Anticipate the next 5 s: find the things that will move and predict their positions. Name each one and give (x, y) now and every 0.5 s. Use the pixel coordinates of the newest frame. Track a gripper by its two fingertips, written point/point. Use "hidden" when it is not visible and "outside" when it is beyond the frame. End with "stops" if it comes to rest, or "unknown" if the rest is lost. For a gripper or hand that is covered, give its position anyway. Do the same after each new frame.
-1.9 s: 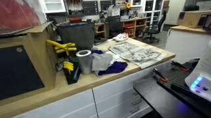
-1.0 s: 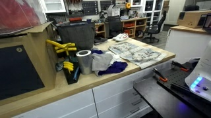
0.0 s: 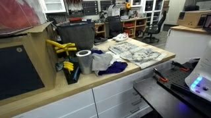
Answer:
gripper: (159, 1)/outside (161, 8)/(151, 5) (155, 15)/(145, 14) (146, 21)/(137, 21) (145, 22)/(136, 21) (143, 26)/(134, 26) (138, 30)/(129, 30) (134, 31)/(126, 31) (133, 32)/(125, 31) (140, 34)/(132, 34) (154, 38)/(145, 39)

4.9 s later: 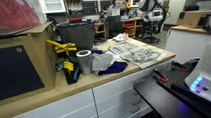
patterned grey cloth: (138, 54) (138, 54) (138, 54) (138, 54) (138, 54) (138, 54) (139, 55) (139, 55) (137, 54) (134, 53) (131, 52)
gripper: (151, 37)/(142, 38) (156, 38)/(147, 39) (154, 40)/(145, 41) (160, 46)/(151, 48) (166, 49)/(157, 51) (167, 53)/(158, 55) (168, 55)/(161, 56) (166, 56)/(164, 56) (158, 52)/(158, 52) (146, 45)/(146, 45) (139, 40)/(139, 40)

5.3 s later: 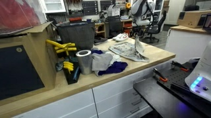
patterned grey cloth: (130, 51) (129, 50) (127, 49) (125, 49) (124, 49) (123, 49) stops
gripper: (136, 39)/(136, 39) (131, 39)/(131, 39) (128, 37)/(128, 37) (123, 37)/(123, 37) (120, 40)/(120, 40) (115, 40)/(115, 40) (112, 41)/(112, 41) (113, 39)/(109, 39) (118, 31)/(110, 31) (132, 29)/(124, 30) (140, 31)/(131, 31)

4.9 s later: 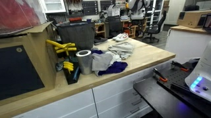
patterned grey cloth: (122, 50) (122, 50) (122, 50) (122, 50) (122, 50) (122, 50) (122, 50) (126, 50) (137, 49) stops
gripper: (139, 31)/(131, 31) (140, 35)/(133, 35) (140, 39)/(133, 39) (139, 41)/(133, 40) (136, 43)/(131, 43) (130, 45)/(128, 45) (129, 47)/(129, 47) (134, 47)/(134, 47) (148, 47)/(148, 47) (149, 45)/(146, 45) (140, 44)/(133, 44)

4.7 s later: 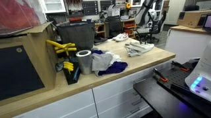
gripper: (145, 44)/(141, 44) (141, 47)/(132, 47) (141, 53)/(134, 54) (140, 53)/(138, 53) (139, 51)/(139, 51) (131, 43)/(131, 43) (126, 37)/(126, 37) (123, 40)/(123, 40) (125, 44)/(125, 44) (132, 43)/(128, 44) (138, 34)/(129, 36)

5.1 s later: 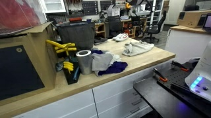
gripper: (140, 32)/(131, 33) (144, 31)/(135, 32) (145, 34)/(137, 35) (148, 32)/(141, 34) (148, 31)/(141, 33) (147, 34)/(140, 36) (144, 42)/(137, 44) (140, 47)/(135, 48) (139, 48)/(139, 48) (141, 49)/(141, 49) (142, 49)/(142, 49)

